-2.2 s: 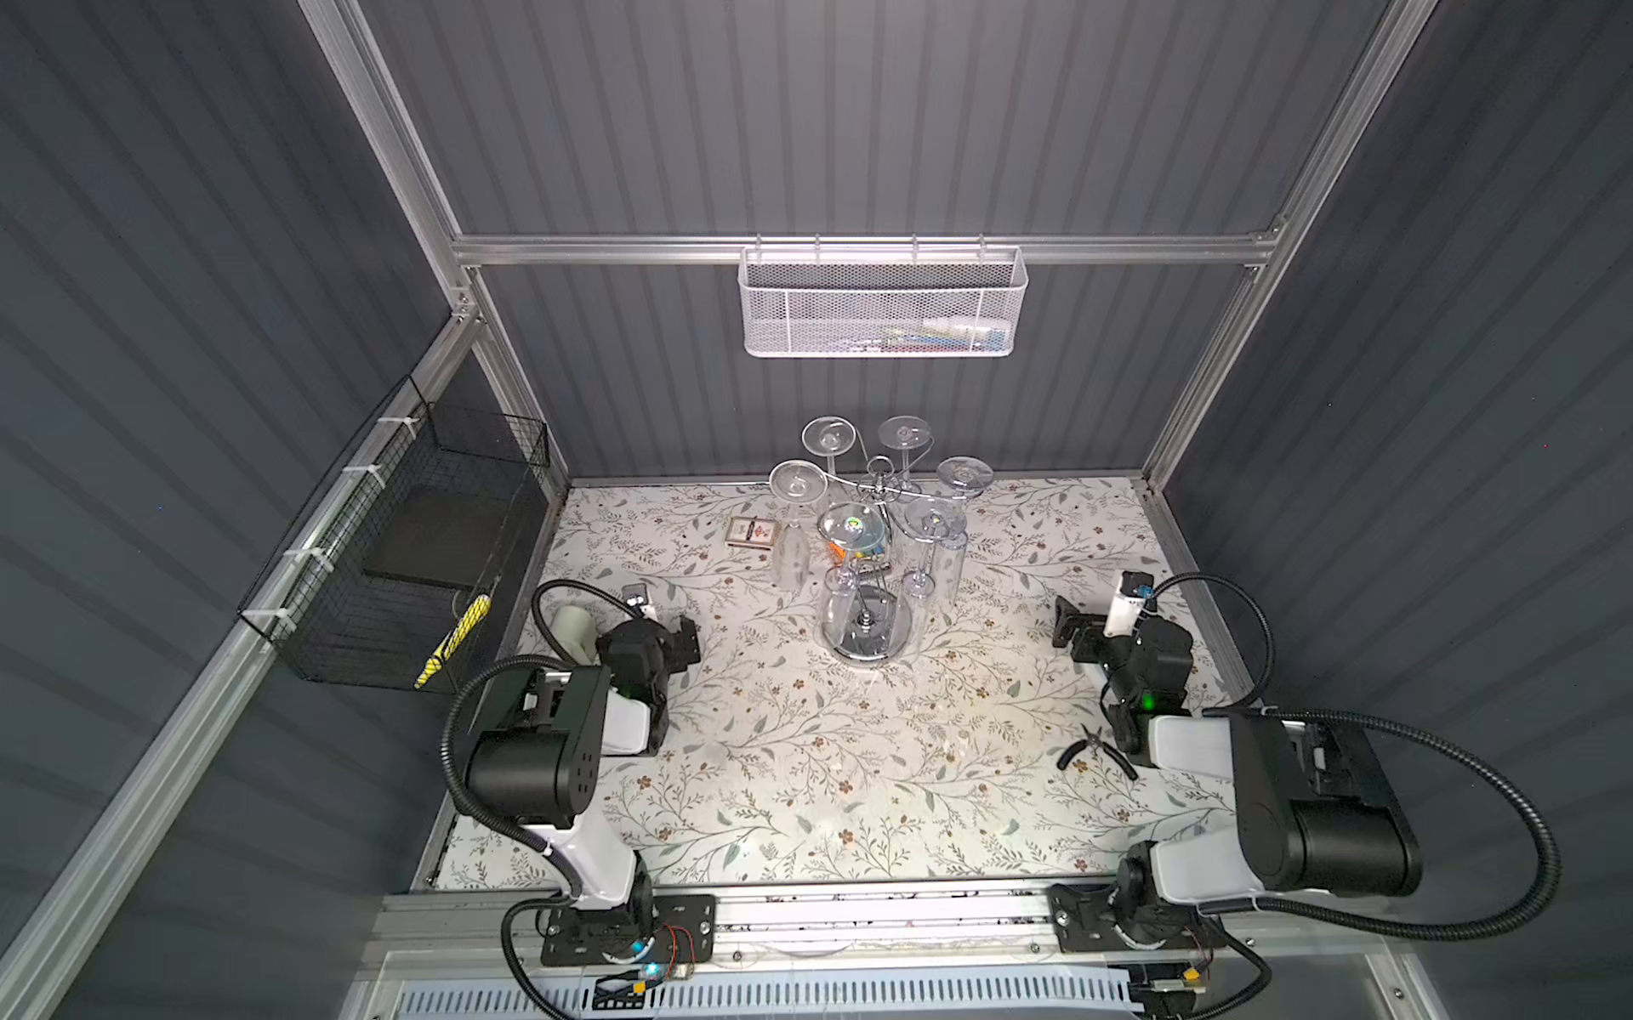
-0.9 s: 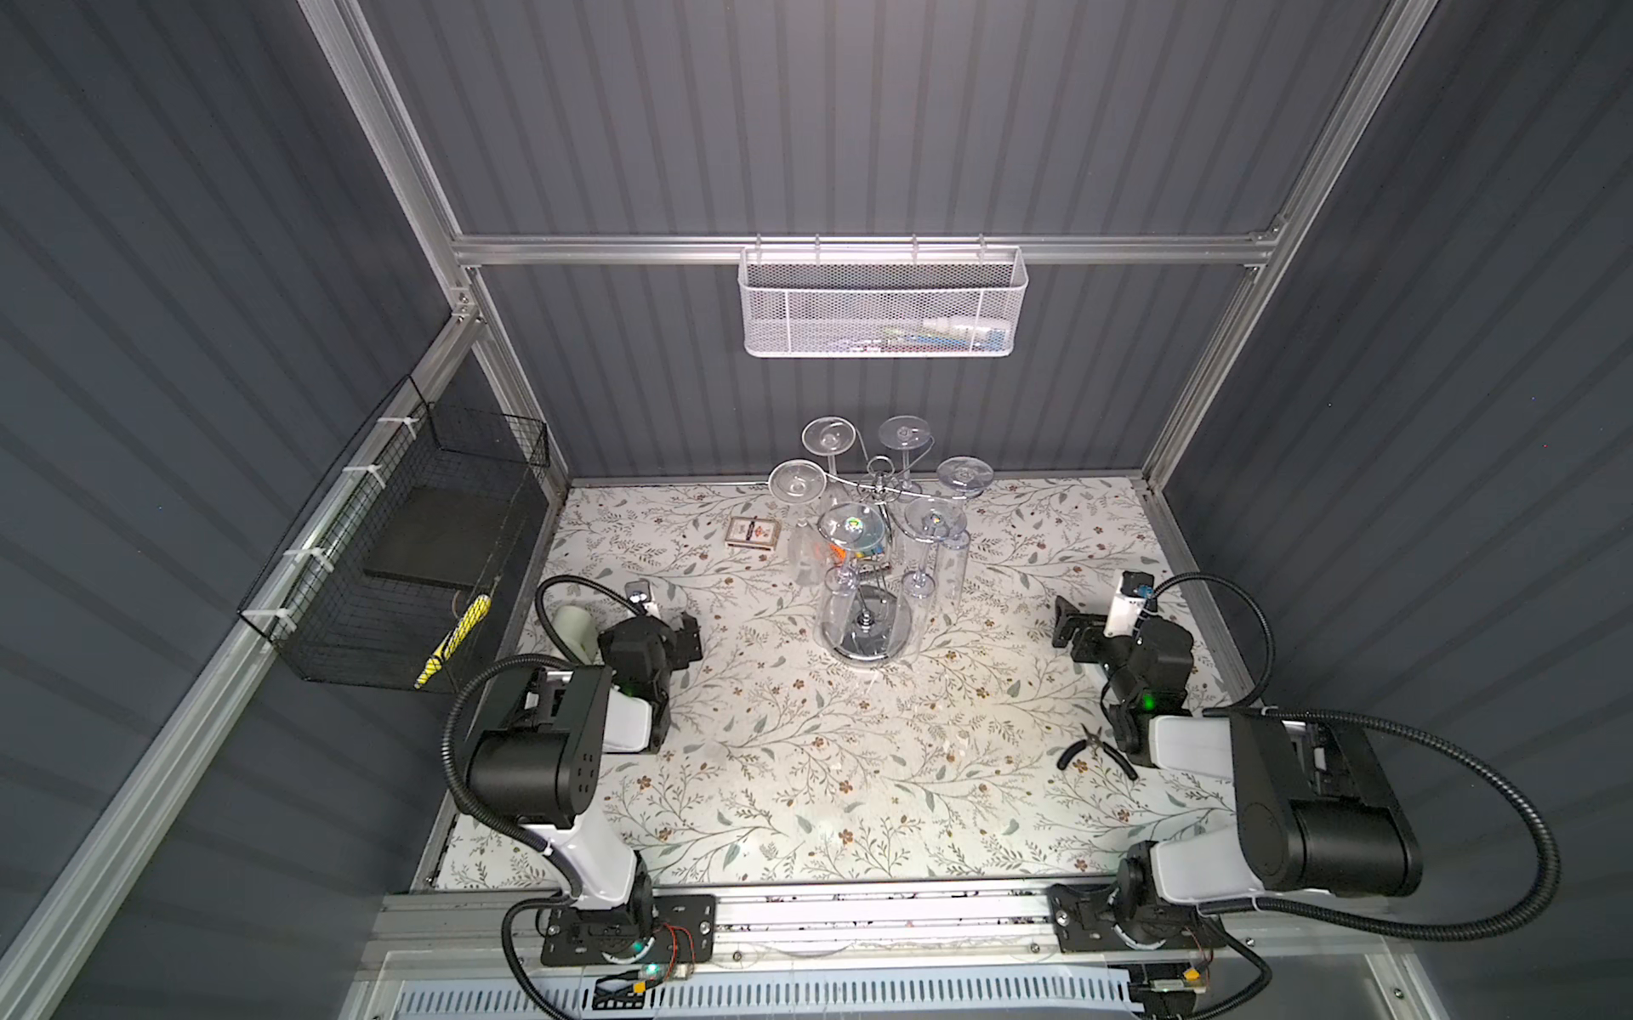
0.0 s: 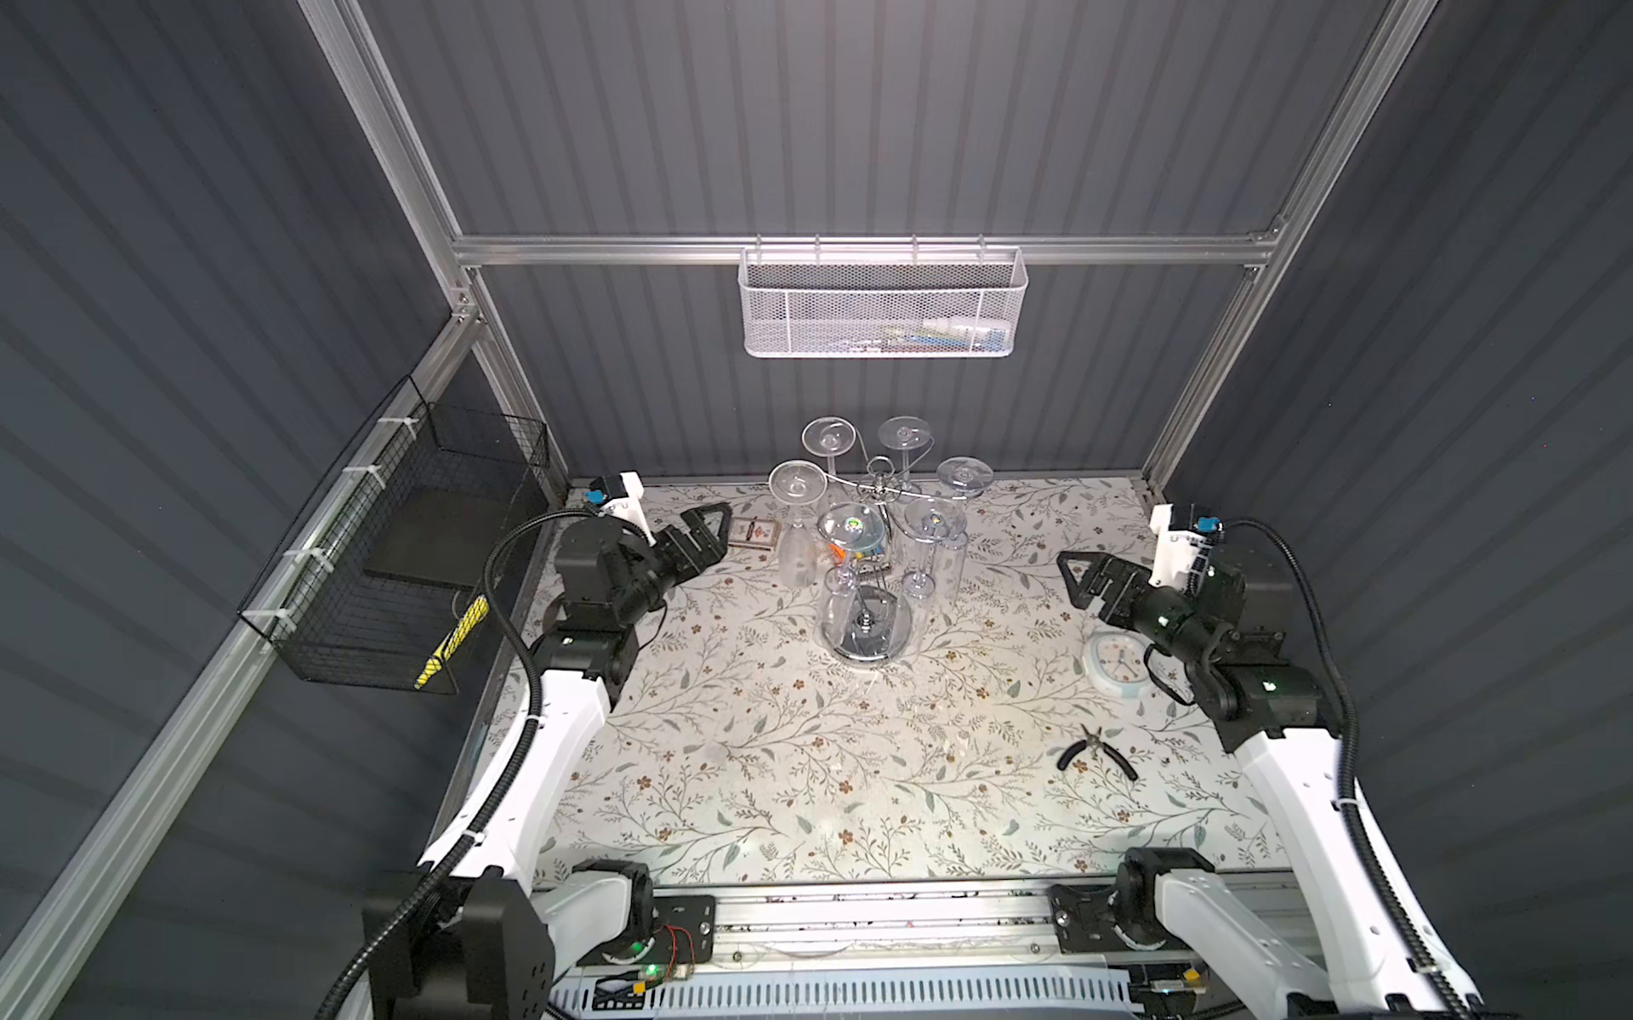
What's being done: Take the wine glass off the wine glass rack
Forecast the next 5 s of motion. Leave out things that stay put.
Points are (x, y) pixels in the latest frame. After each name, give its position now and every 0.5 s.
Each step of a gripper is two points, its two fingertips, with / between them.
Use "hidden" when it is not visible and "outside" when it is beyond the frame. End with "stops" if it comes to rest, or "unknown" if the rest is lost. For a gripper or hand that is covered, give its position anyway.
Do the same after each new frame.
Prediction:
clear wine glass: (796, 535) (798, 533) (794, 535) (799, 535) (800, 535) (798, 534) (795, 532) (790, 528) (783, 507) (791, 500) (800, 496)
robot's left gripper: (682, 531)/(728, 508) (744, 526)/(766, 492) (764, 489)/(774, 458) (773, 505)/(780, 487) (776, 500)/(779, 491) (776, 495)/(778, 492) (774, 489)/(776, 486) (771, 485)/(772, 481) (765, 466)/(766, 462) (773, 454)/(774, 450) (785, 445)/(785, 442)
robot's right gripper: (1059, 554)/(1111, 567) (1022, 554)/(1069, 566) (1027, 549)/(1076, 566) (1027, 549)/(1076, 566) (1028, 548)/(1078, 567) (1030, 547)/(1079, 567) (1033, 546)/(1083, 566) (1036, 546)/(1086, 566) (1040, 543)/(1090, 564) (1044, 535)/(1094, 556) (1048, 526)/(1097, 549)

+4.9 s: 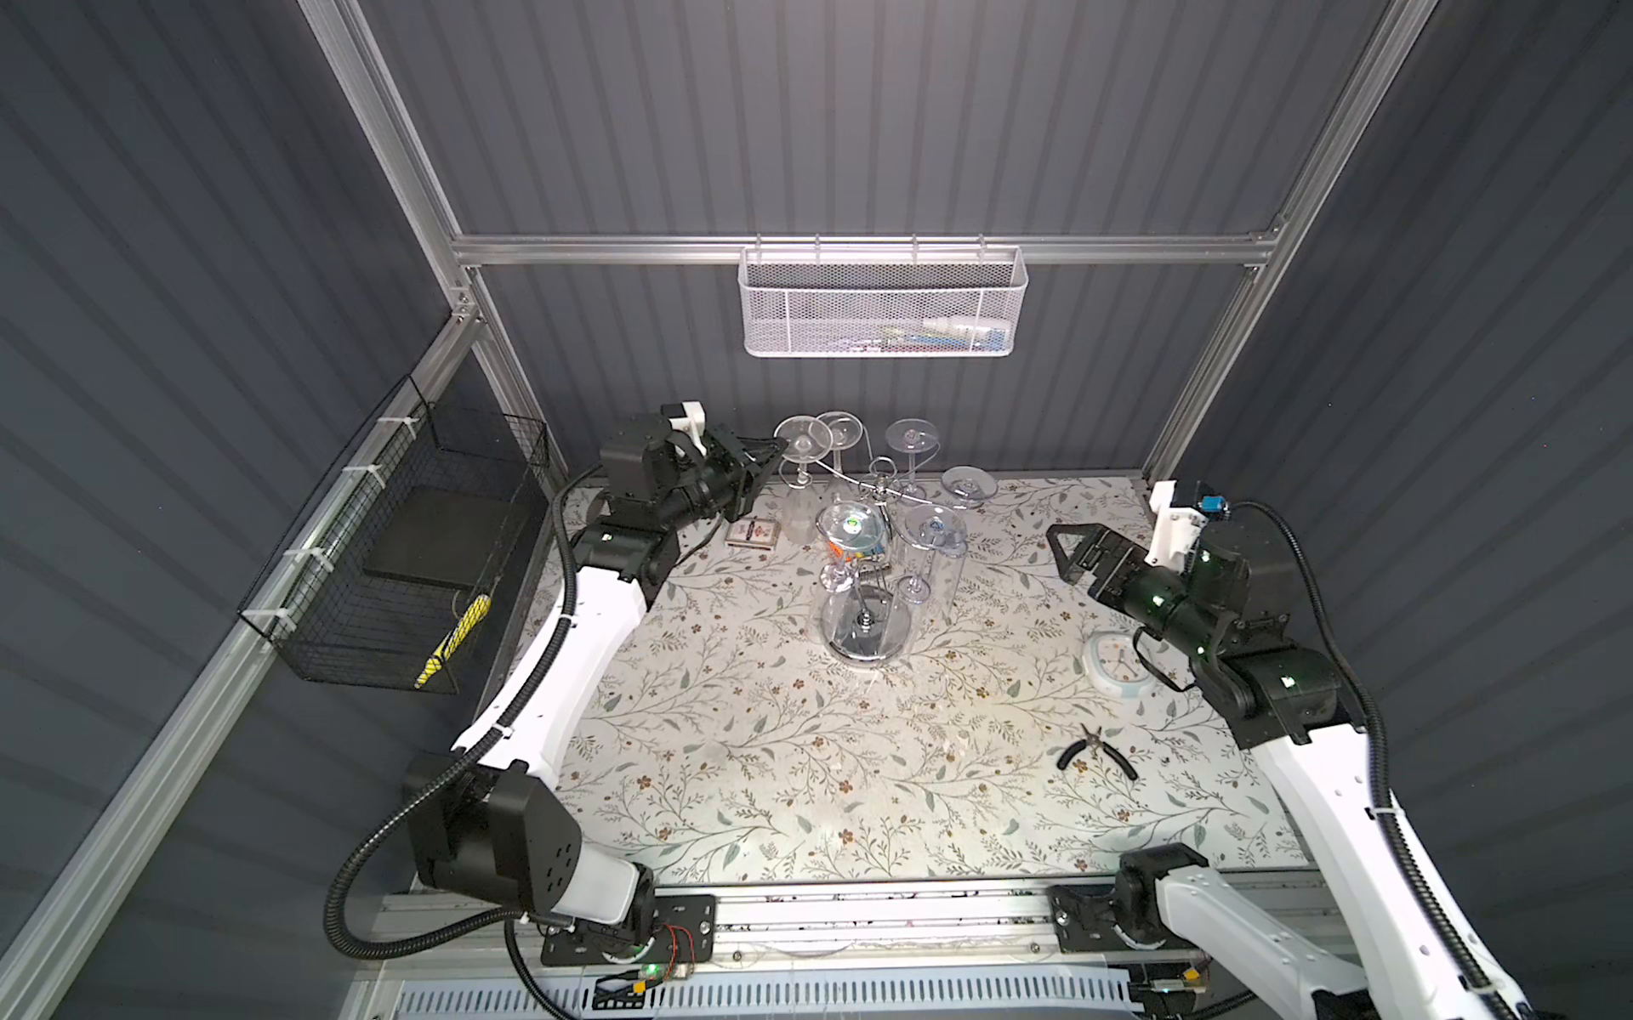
clear wine glass: (799, 495) (806, 500) (814, 505) (797, 526) (766, 528) (709, 453) (791, 400) (909, 412) (955, 419) (970, 421) (971, 421)
robot's left gripper: (783, 445)/(784, 441) (795, 452)/(796, 448) (807, 454)/(807, 450) (804, 479)/(805, 476) (759, 497)/(760, 493) (713, 442)/(717, 440) (796, 434)/(799, 437) (912, 514)/(914, 519) (950, 535)/(952, 541) (973, 545)/(975, 551) (976, 545)/(977, 550)
robot's right gripper: (1048, 528)/(1096, 551) (1045, 521)/(1092, 544) (1047, 521)/(1095, 543) (1048, 528)/(1098, 548) (1038, 527)/(1088, 541) (1041, 507)/(1088, 515) (1017, 496)/(1049, 495) (975, 463)/(1004, 458) (963, 471)/(987, 467) (956, 486)/(975, 484) (959, 491)/(966, 491)

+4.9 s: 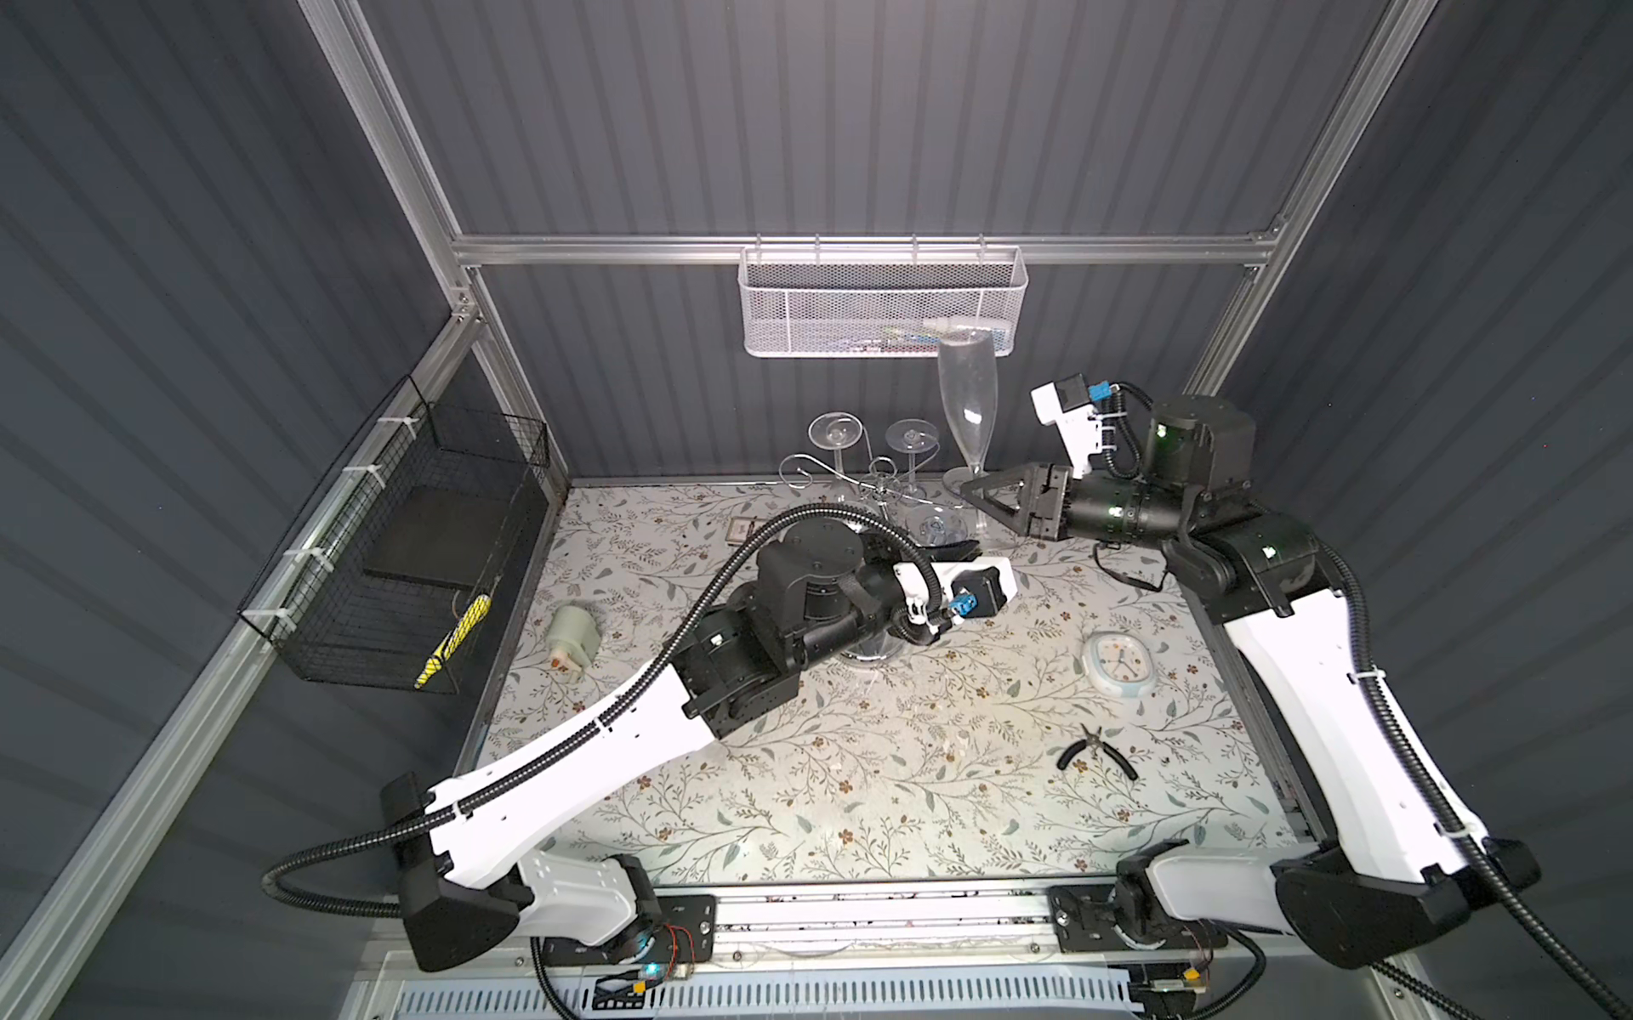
clear wine glass: (970, 421) (977, 423) (997, 444) (982, 468) (957, 477) (934, 500) (915, 518) (908, 521) (900, 526) (896, 530) (861, 541)
robot's left gripper: (975, 544)/(977, 550) (974, 529)/(985, 560) (909, 479)/(976, 556) (868, 446)/(933, 494) (896, 434)/(936, 481) (905, 446)/(939, 499) (907, 452)/(934, 496) (910, 454)/(933, 492) (914, 464)/(932, 493) (916, 469)/(933, 498) (879, 479)/(904, 507)
robot's right gripper: (958, 491)/(968, 490) (966, 495)/(968, 495) (990, 502)/(992, 499) (969, 530)/(971, 526) (944, 536)/(946, 531) (922, 558)/(924, 554) (910, 575)/(911, 571) (905, 575)/(906, 572) (897, 578)/(898, 574) (896, 581)/(899, 573) (930, 591)/(971, 519)

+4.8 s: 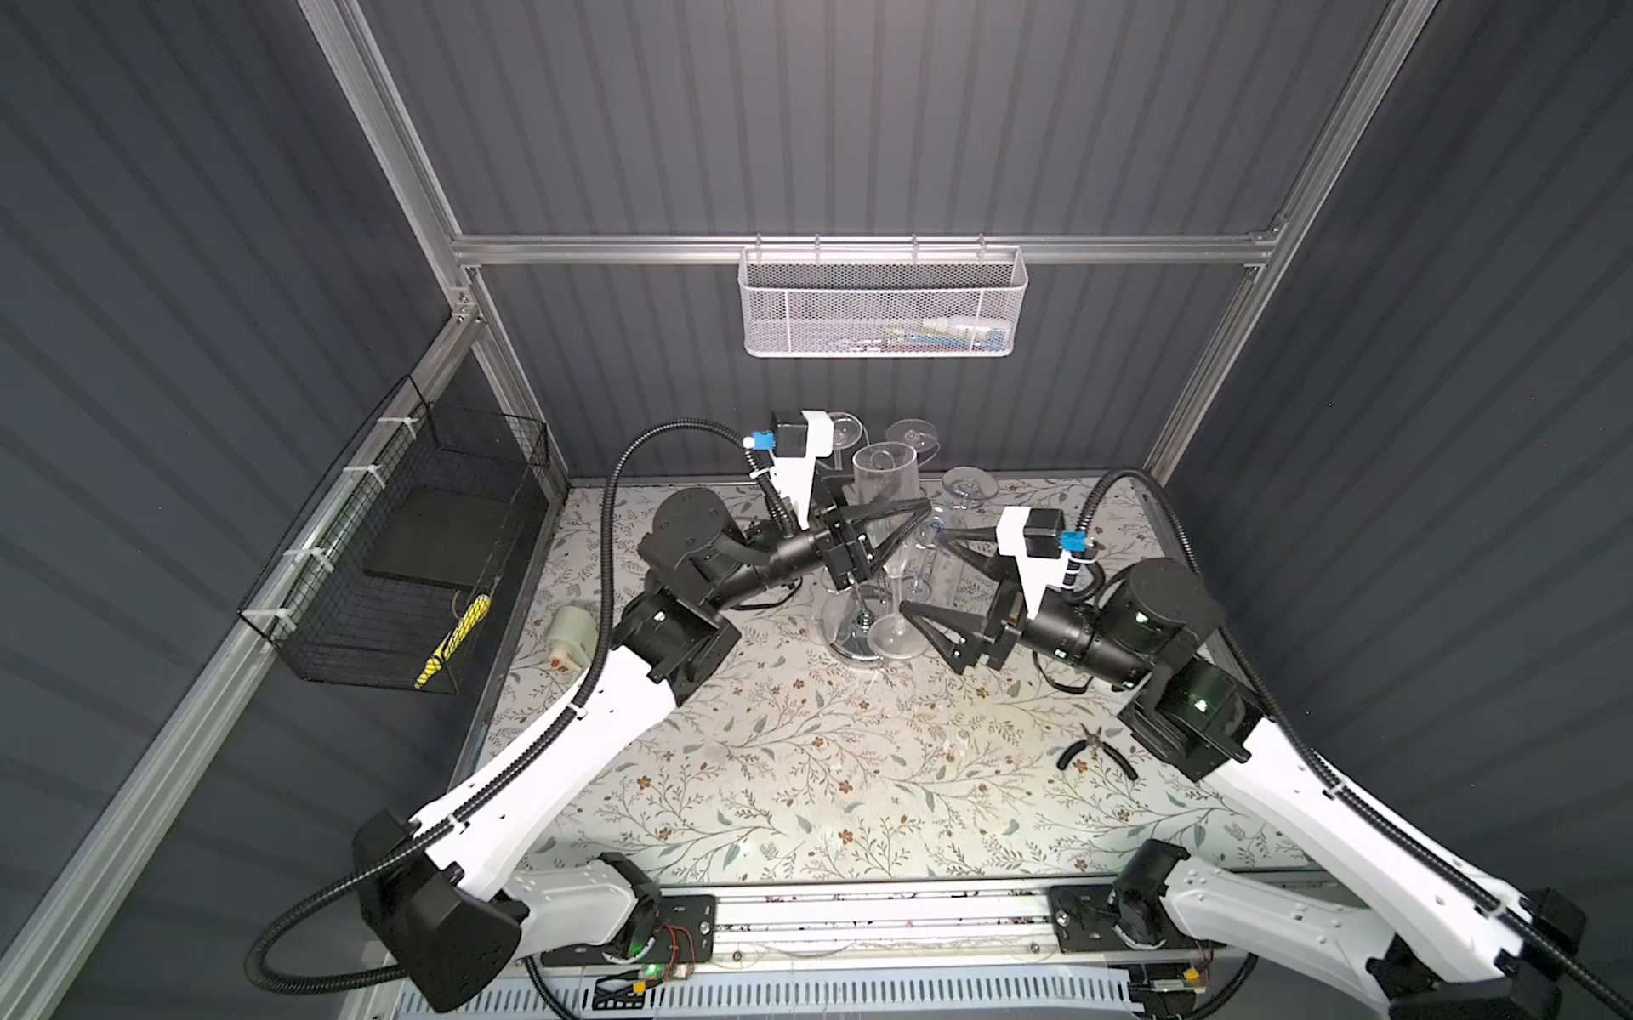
clear wine glass: (890, 535) (816, 548) (758, 586) (750, 576) (743, 565) (736, 557) (739, 540) (746, 531) stops
robot's left gripper: (906, 479)/(927, 505) (824, 486)/(856, 516) (734, 533)/(778, 549) (732, 552)/(777, 565) (730, 554)/(773, 563) (705, 536)/(743, 539) (720, 519)/(755, 523) (725, 515)/(759, 520) (728, 516)/(761, 521) (716, 514)/(772, 523) (709, 516)/(769, 525)
robot's right gripper: (902, 602)/(934, 533) (954, 582)/(1006, 511) (979, 588)/(1036, 524) (990, 606)/(1050, 548) (991, 635)/(1052, 583) (1006, 626)/(1074, 585) (991, 606)/(1059, 576) stops

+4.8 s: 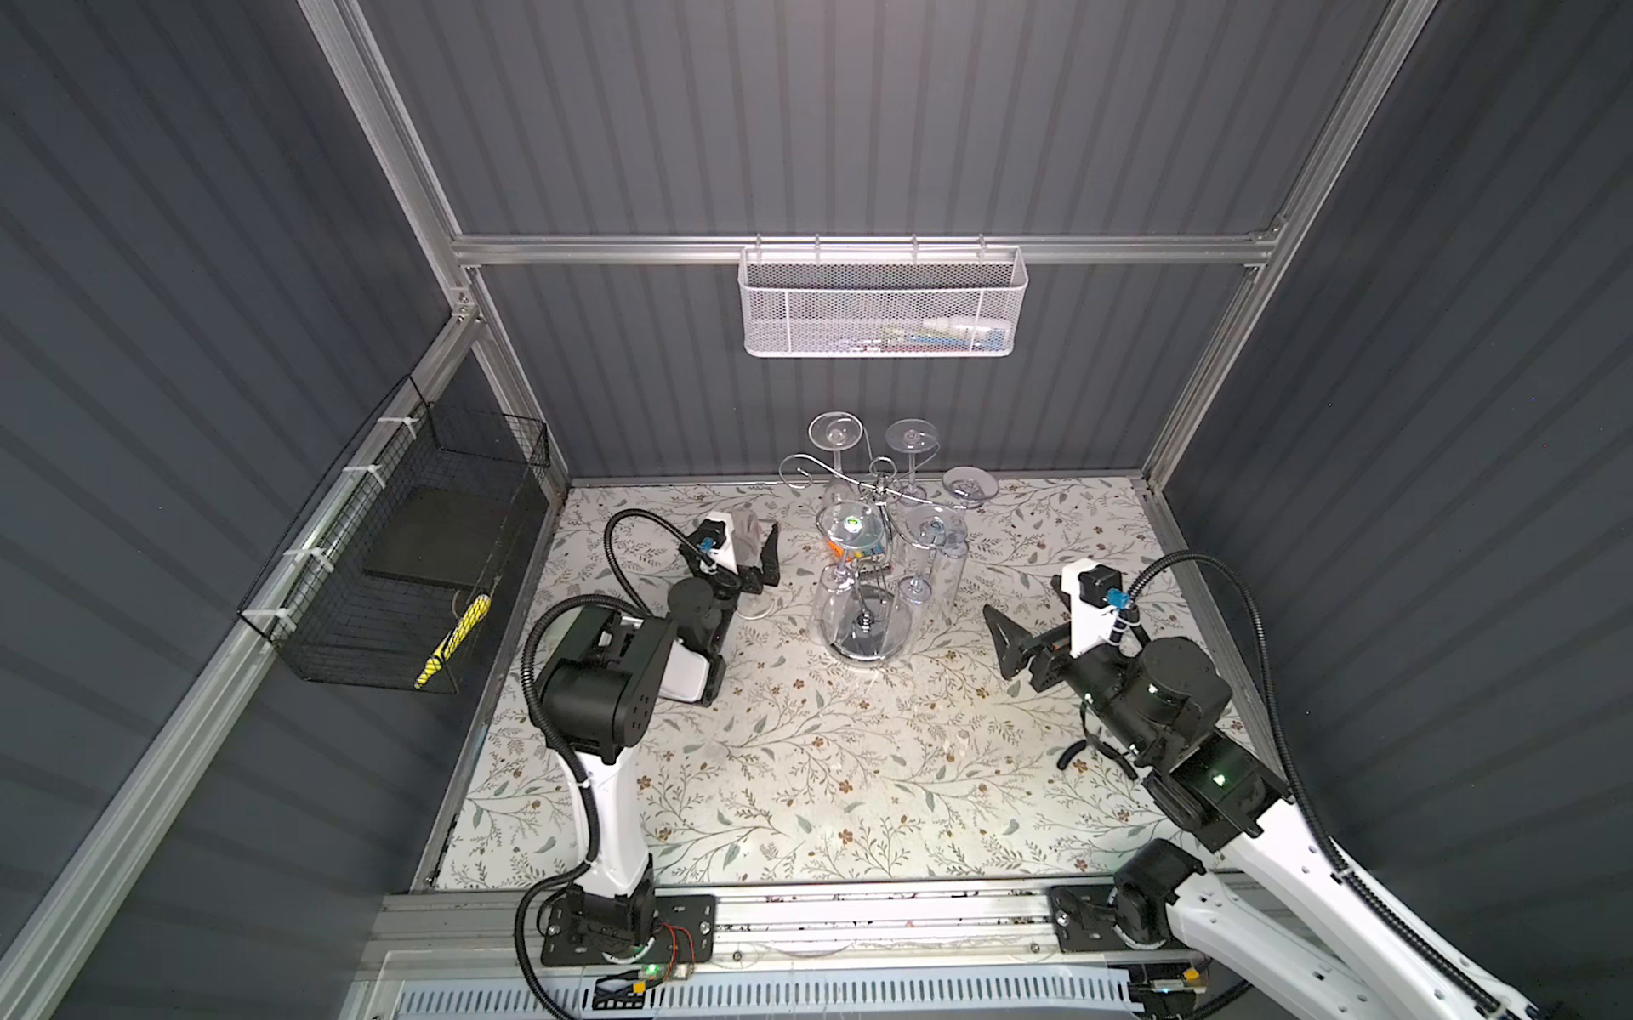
robot's left gripper: (713, 517)/(772, 526) (702, 513)/(763, 522) (680, 500)/(746, 508) (653, 487)/(724, 483) (688, 540)/(740, 522) (725, 568)/(741, 528) (783, 581)/(797, 535) (777, 569)/(793, 527) (823, 584)/(841, 549) (858, 577)/(877, 549) (867, 560)/(883, 540)
robot's right gripper: (986, 603)/(1049, 575) (996, 603)/(1060, 573) (1019, 557)/(1088, 528) (1077, 485)/(1155, 491) (1042, 491)/(1107, 505) (1027, 511)/(1084, 518) (998, 535)/(1031, 551) (965, 562)/(978, 586) (956, 560)/(967, 585) (975, 566)/(988, 587) (981, 574)/(997, 593)

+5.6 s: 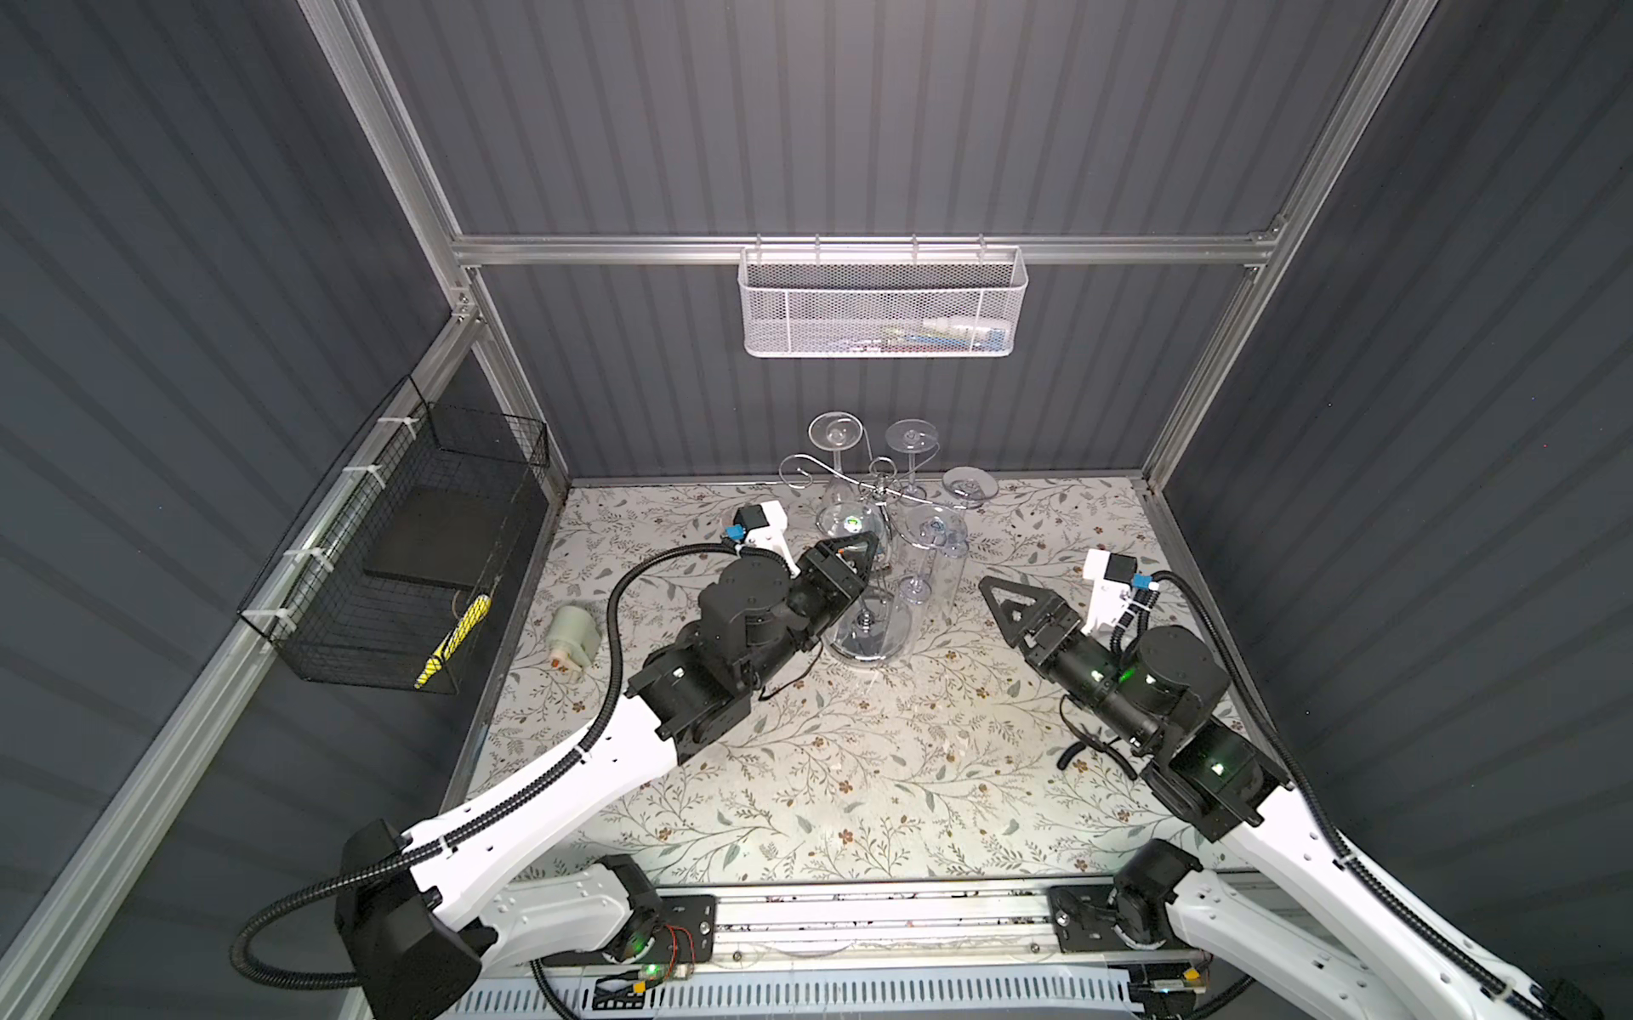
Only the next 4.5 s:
clear wine glass: (842, 576) (846, 576) (849, 577) (846, 579) (838, 575) (830, 557) (832, 540) (846, 547) (861, 555) (863, 568)
robot's left gripper: (863, 552)/(875, 537) (864, 548)/(872, 538) (863, 545)/(867, 540) (862, 546)/(864, 543) (854, 545)/(855, 543) (848, 530)/(850, 528) (855, 505)/(857, 502) (867, 506)/(869, 503) (884, 517)/(887, 514) (900, 540)/(901, 537)

